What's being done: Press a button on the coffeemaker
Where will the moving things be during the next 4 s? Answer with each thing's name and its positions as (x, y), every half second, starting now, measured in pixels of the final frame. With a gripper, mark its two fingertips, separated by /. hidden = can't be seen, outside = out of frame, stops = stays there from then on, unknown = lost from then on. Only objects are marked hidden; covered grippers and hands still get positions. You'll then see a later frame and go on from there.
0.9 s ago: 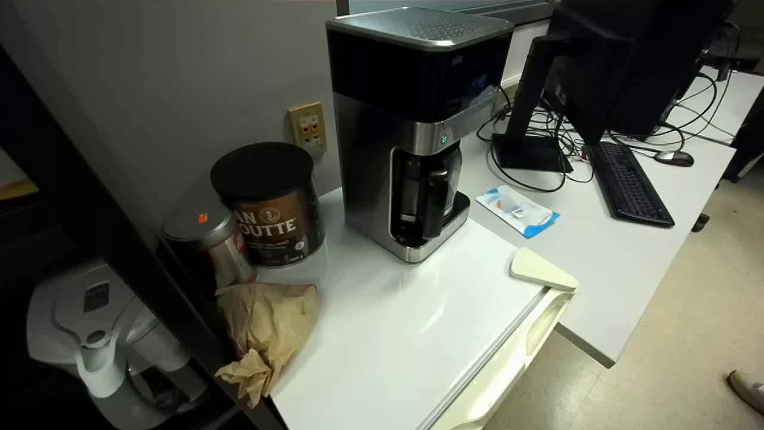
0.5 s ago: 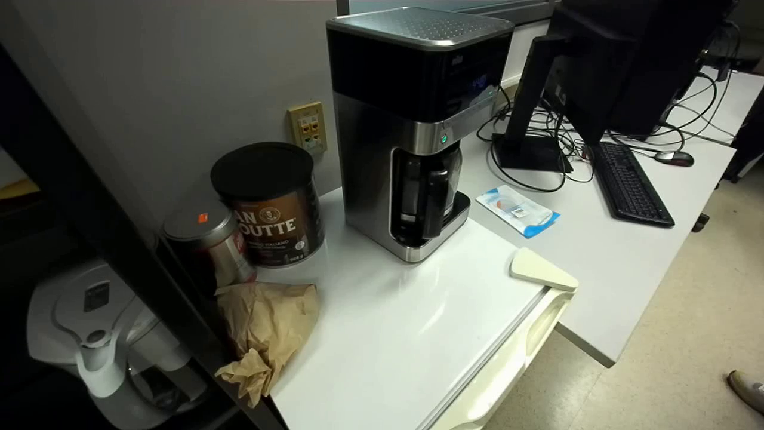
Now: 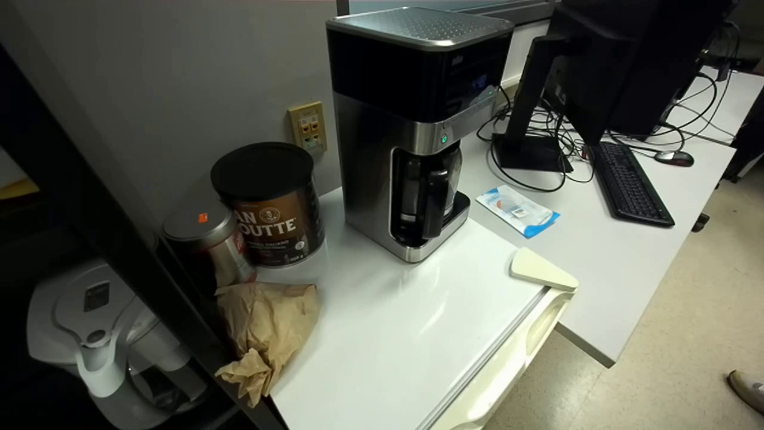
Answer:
black robot gripper: outside outside outside (587, 53)/(583, 44) (576, 64)/(571, 56) (555, 85)/(551, 77) (518, 105)/(514, 97) (494, 110)/(492, 102) (492, 111)/(490, 103)

